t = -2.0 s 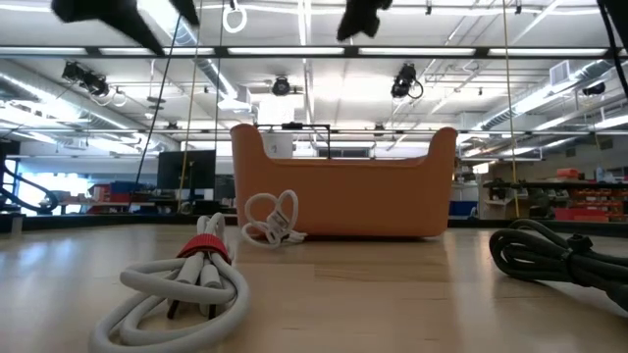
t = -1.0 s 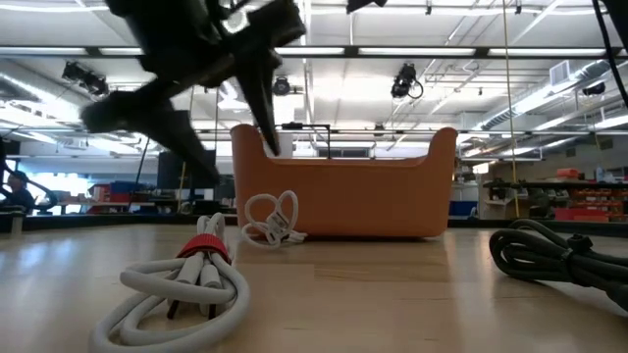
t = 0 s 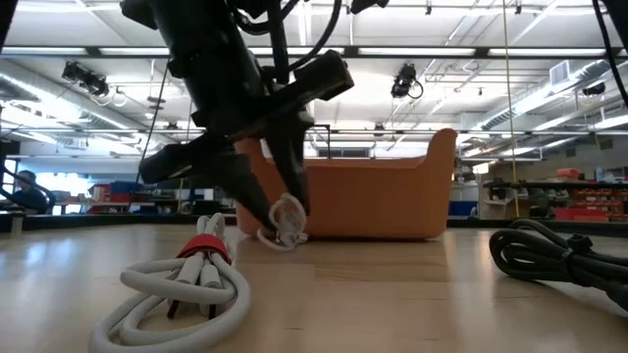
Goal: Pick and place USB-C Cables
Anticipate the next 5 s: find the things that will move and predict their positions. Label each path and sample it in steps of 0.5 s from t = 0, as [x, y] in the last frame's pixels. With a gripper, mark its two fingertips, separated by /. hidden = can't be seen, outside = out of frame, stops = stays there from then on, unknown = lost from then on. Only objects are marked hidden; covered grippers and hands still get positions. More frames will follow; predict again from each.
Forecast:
small white coiled cable: [283, 223] [276, 178] [176, 90] [252, 93] [297, 97] [298, 145] hidden hidden hidden hidden hidden
robot's left gripper: [273, 228]/[304, 214] [289, 157]/[290, 156] [137, 72]/[138, 71] [228, 84]/[228, 83] [278, 90]/[278, 90] [279, 150]/[279, 150] [292, 183]/[292, 183] [299, 200]/[299, 200] [297, 202]/[296, 202] [307, 125]/[309, 123] [269, 3]/outside
robot's right gripper: [354, 4]/[352, 10] [355, 6]/[353, 11] [358, 8]/[356, 14] [378, 18]/[377, 24] [390, 35]/[390, 36] [436, 20]/[436, 20] outside stops

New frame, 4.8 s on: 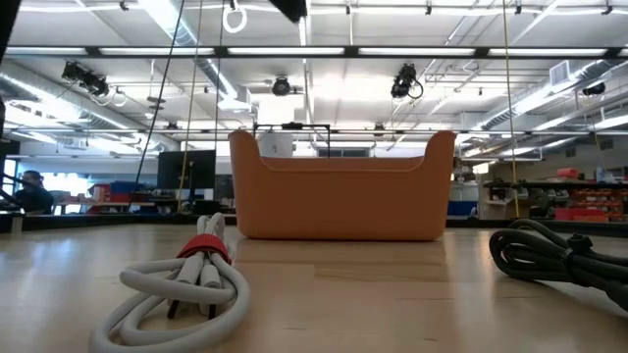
white cable with red strap: [177, 287] [177, 287] [177, 287] [189, 286] [201, 285] [220, 234] [249, 107] [278, 52] [301, 103] [312, 131] hidden
robot's left gripper: [298, 28]/[303, 24] outside [183, 113]/[208, 108] [109, 227]/[224, 220] [164, 266]/[272, 261] [204, 278]/[221, 279] [245, 33]/[253, 31] [281, 68]/[283, 67] [298, 111]/[297, 109] [325, 154]/[325, 153] [294, 202]/[293, 201]
robot's right gripper: outside outside outside outside outside outside outside [405, 4]/[405, 4] outside outside outside

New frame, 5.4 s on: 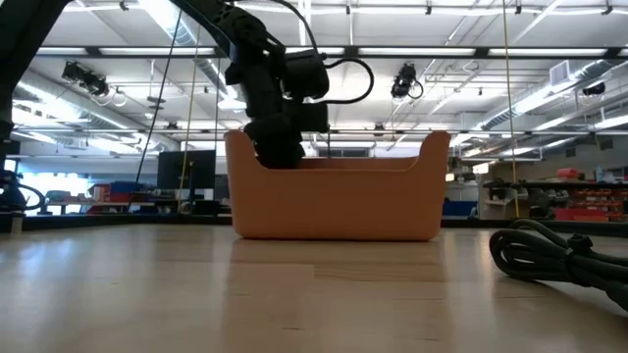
black coiled cable: [565, 263] [565, 263] [565, 263] [565, 263] [565, 263] [565, 263] [565, 263] [560, 263] [508, 218] [384, 59] [374, 54]
orange plastic bin: [337, 190] [345, 189] [349, 190] stops
robot's left gripper: [299, 201]/[298, 200] [309, 199]/[305, 196] [342, 103]/[344, 93] [308, 66]/[313, 60] outside outside outside outside outside outside outside
robot's right gripper: outside outside outside outside outside outside outside outside outside [355, 6]/[361, 18] [366, 50]/[367, 54]

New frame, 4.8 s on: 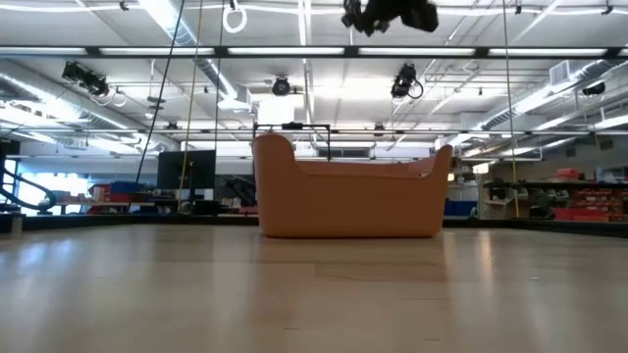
black coiled cable: [371, 17] [378, 110] [378, 128] [378, 146] [379, 160] [379, 162] [379, 163] hidden hidden hidden hidden
orange plastic bin: [351, 191] [351, 191] [351, 191] [351, 191] [351, 191] [347, 191] [344, 191] [344, 191] [338, 189] [330, 187] [340, 193]
robot's left gripper: outside outside [244, 11]/[256, 12] [245, 22]/[257, 24] stops
robot's right gripper: [367, 20]/[369, 26] [388, 113]/[387, 116] [389, 170]/[386, 172] [397, 173]/[393, 175] [413, 196]/[408, 197] [407, 210]/[400, 211] [384, 179]/[371, 180] [359, 171]/[352, 173] [372, 202]/[368, 202] [372, 205]/[368, 206] [374, 212]/[372, 213]

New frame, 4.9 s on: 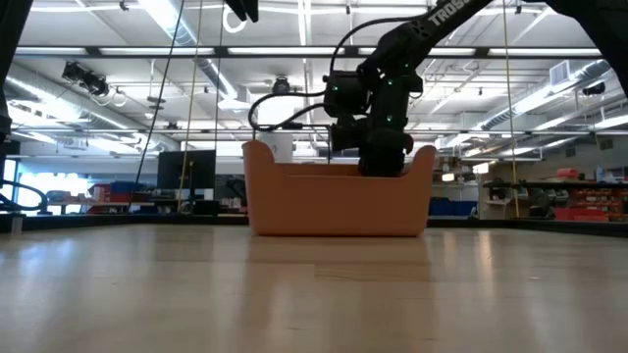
robot's right gripper: [372, 208]/[369, 210] [385, 224]/[385, 224] [368, 195]/[368, 195] [395, 197]/[395, 197] [398, 195]/[396, 196] [385, 188]/[381, 189] [354, 157]/[354, 158] [327, 123]/[327, 123] [347, 170]/[347, 170] [342, 180]/[342, 180] [336, 178]/[336, 178]

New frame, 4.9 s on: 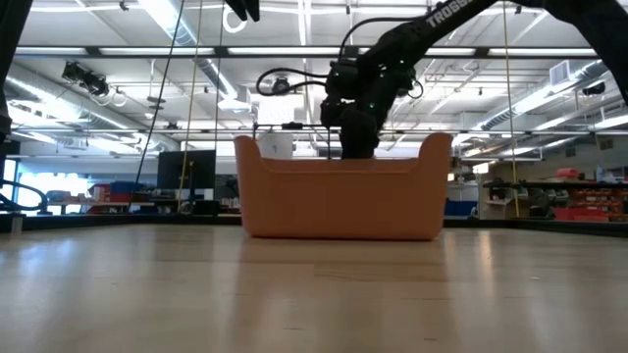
robot's left gripper: [246, 23]/[258, 23] [245, 23]/[256, 24] [245, 23]/[256, 24] [245, 23]/[257, 24] [245, 23]/[257, 24] [246, 23]/[257, 24] [246, 21]/[255, 22] outside outside outside outside
robot's right gripper: [338, 179]/[338, 179] [326, 173]/[326, 173] [321, 169]/[321, 169] [309, 163]/[309, 163] [304, 155]/[304, 155] [300, 153]/[300, 153] [344, 97]/[344, 97] [440, 3]/[440, 3] outside outside outside

